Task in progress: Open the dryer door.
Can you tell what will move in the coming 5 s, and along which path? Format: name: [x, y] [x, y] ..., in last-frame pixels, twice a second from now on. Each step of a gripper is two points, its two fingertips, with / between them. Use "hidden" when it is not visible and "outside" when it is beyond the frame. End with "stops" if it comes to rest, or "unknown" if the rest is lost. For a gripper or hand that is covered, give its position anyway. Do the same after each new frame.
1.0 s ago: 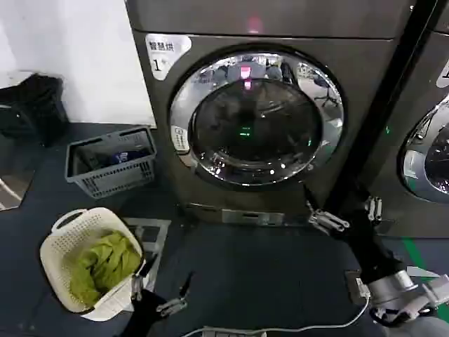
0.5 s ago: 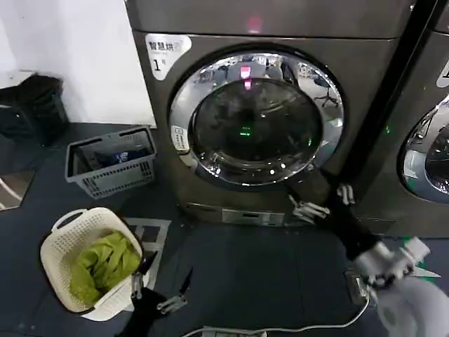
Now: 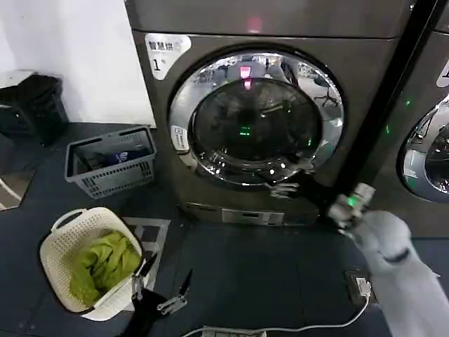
round dryer door with chrome rim: [256, 119] [256, 119] [256, 119] [256, 119] [254, 124] [254, 134] [260, 152] [265, 162] [269, 168] [306, 190] [361, 208]
left gripper: [156, 253]/[192, 269] [156, 254]/[192, 269] [151, 257]/[188, 271] [150, 258]/[188, 270] [133, 249]/[171, 257] [100, 226]/[134, 231] [105, 192]/[136, 199] [156, 169]/[181, 185] [204, 166]/[224, 187] [252, 192]/[269, 222] [299, 212]/[319, 248]
right gripper: [254, 173]/[282, 154] [217, 167]/[246, 143] [183, 165]/[209, 139] [172, 166]/[195, 141] [172, 176]/[193, 147] [180, 202]/[194, 162] [202, 240]/[207, 195] [253, 254]/[249, 208] [347, 204]/[360, 173] outside outside

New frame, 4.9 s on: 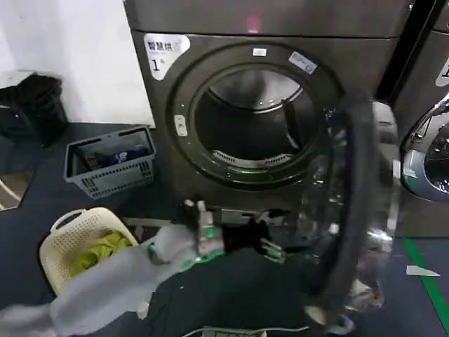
round dryer door with chrome rim: [353, 207] [394, 211] [415, 191] [420, 180] stops
left gripper: [290, 212]/[311, 248] [335, 211]/[354, 249] [382, 200]/[405, 238] [387, 190]/[403, 229] [401, 189]/[433, 227] [379, 194]/[398, 244] [298, 200]/[313, 243] [222, 213]/[229, 255] [158, 227]/[154, 269] [118, 237]/[109, 276] [93, 243]/[81, 279]

